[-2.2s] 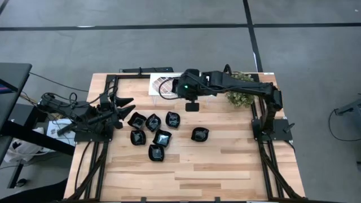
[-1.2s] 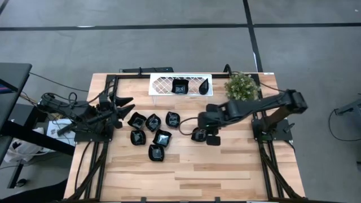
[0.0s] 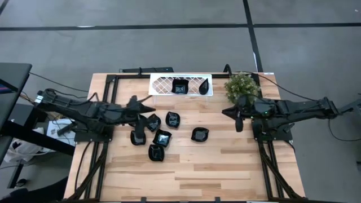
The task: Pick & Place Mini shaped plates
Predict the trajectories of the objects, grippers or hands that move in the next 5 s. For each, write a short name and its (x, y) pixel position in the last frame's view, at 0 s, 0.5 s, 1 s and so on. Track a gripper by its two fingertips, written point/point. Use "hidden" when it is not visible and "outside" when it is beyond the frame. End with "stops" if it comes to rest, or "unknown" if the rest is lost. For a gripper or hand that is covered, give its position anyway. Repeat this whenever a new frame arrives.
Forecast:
left gripper: (156, 110)/(154, 108) (147, 114)/(146, 110) (138, 118)/(139, 113) (132, 120)/(135, 114) (132, 122)/(138, 114) (133, 123)/(140, 116) (134, 124)/(140, 117) (134, 125)/(140, 118) stops

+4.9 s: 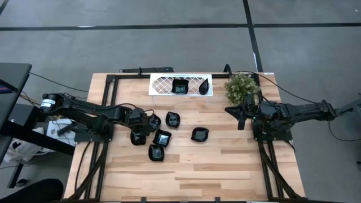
black square mini plate: hidden hidden hidden hidden hidden hidden hidden hidden (137, 119) (138, 116) (140, 112)
left gripper: (134, 126)/(139, 120) (134, 126)/(139, 120) (134, 125)/(138, 121) (134, 125)/(137, 122) (134, 125)/(136, 122) (134, 125)/(136, 123) (134, 124)/(136, 123) (134, 124)/(136, 122) (134, 122)/(136, 120) (135, 118)/(136, 117) (137, 114)/(138, 112)

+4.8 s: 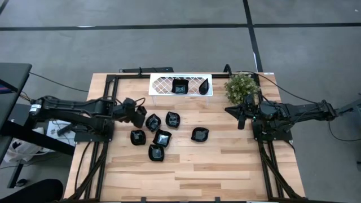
black square mini plate: (139, 114) (141, 110) (146, 104) (162, 95) (175, 85) (180, 81) (182, 80) (182, 82) stops
left gripper: (136, 116)/(137, 114) (137, 112)/(138, 110) (142, 107)/(144, 105) (158, 98)/(159, 96) (171, 88)/(172, 86) (176, 84)/(176, 83) (178, 83)/(178, 82) (177, 84)/(177, 83) stops

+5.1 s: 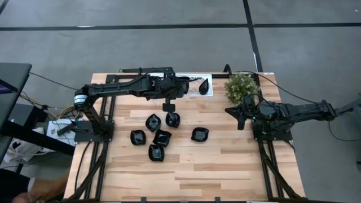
left gripper: (177, 87)/(177, 85) (177, 91)/(177, 82) (170, 91)/(169, 84) (160, 101)/(160, 95) (147, 118)/(149, 112) (140, 130)/(144, 123) (141, 133)/(146, 127) (144, 136)/(150, 130) (148, 138)/(155, 132) (152, 140)/(160, 134) (154, 138)/(162, 134)

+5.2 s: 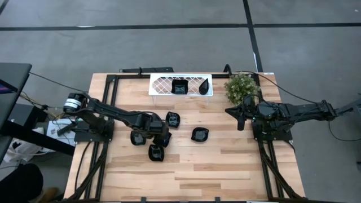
black square mini plate: (162, 138) (162, 138) (162, 138) (162, 138) (163, 137) (166, 130) (169, 123) (174, 109) (181, 91) (187, 76) (183, 80)
left gripper: (155, 138)/(162, 135) (155, 138)/(162, 136) (155, 138)/(161, 137) (156, 137)/(160, 136) (157, 136)/(159, 136) (160, 129)/(162, 128) (164, 122)/(165, 120) (170, 109)/(170, 107) (177, 91)/(177, 89) (181, 78)/(181, 76) (177, 81)/(178, 79)

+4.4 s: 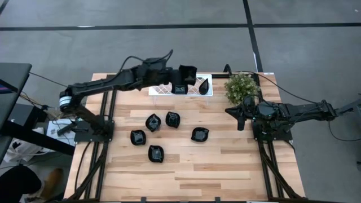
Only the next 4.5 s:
black square mini plate: (187, 76) (183, 79) (181, 82) (181, 84) stops
left gripper: (182, 77)/(182, 76) (178, 80)/(179, 79) (175, 83)/(176, 81) (175, 84)/(176, 82) (175, 85)/(178, 83) (173, 86)/(179, 83) (171, 84)/(177, 81) (163, 103)/(169, 100) (156, 121)/(164, 120) (151, 131)/(159, 131)

